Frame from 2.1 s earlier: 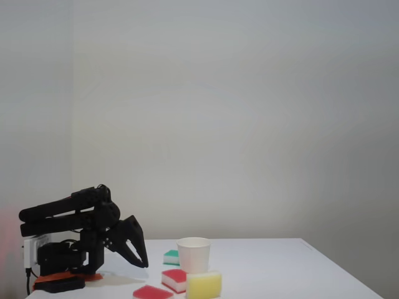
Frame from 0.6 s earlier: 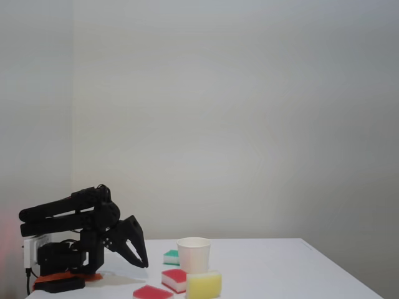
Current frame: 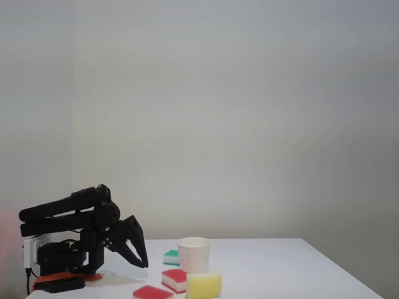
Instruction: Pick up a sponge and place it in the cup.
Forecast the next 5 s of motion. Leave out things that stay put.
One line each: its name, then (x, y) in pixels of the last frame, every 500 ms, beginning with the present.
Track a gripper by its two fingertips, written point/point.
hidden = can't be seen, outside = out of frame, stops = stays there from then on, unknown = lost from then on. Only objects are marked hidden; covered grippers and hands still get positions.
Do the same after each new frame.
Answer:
red and white sponge: (153, 296) (153, 296) (153, 296) (153, 296) (153, 296) (153, 296) (153, 296) (154, 296) (157, 296) (172, 296) (198, 297)
yellow sponge: (204, 285) (204, 285) (204, 285) (204, 285) (204, 285) (204, 285) (204, 285) (204, 285) (204, 285) (207, 284) (214, 283)
black gripper: (143, 267)/(147, 267) (143, 267)/(147, 267) (146, 257)/(150, 257) (149, 246)/(152, 246) (155, 245)/(159, 245) (156, 264)/(164, 263) (138, 282)/(162, 278) (125, 288)/(168, 283) (131, 295)/(176, 293) (151, 298)/(185, 298) (181, 298)/(193, 298)

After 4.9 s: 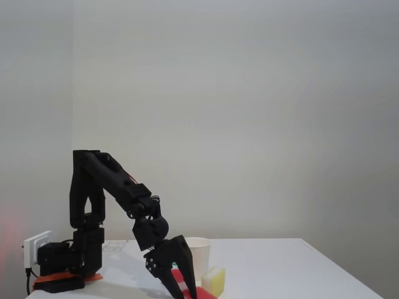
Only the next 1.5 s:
red and white sponge: (199, 297) (196, 296) (187, 257) (195, 209)
black gripper: (181, 298)/(194, 298) (180, 296)/(190, 297) (173, 253)/(182, 253) (181, 207)/(188, 204)

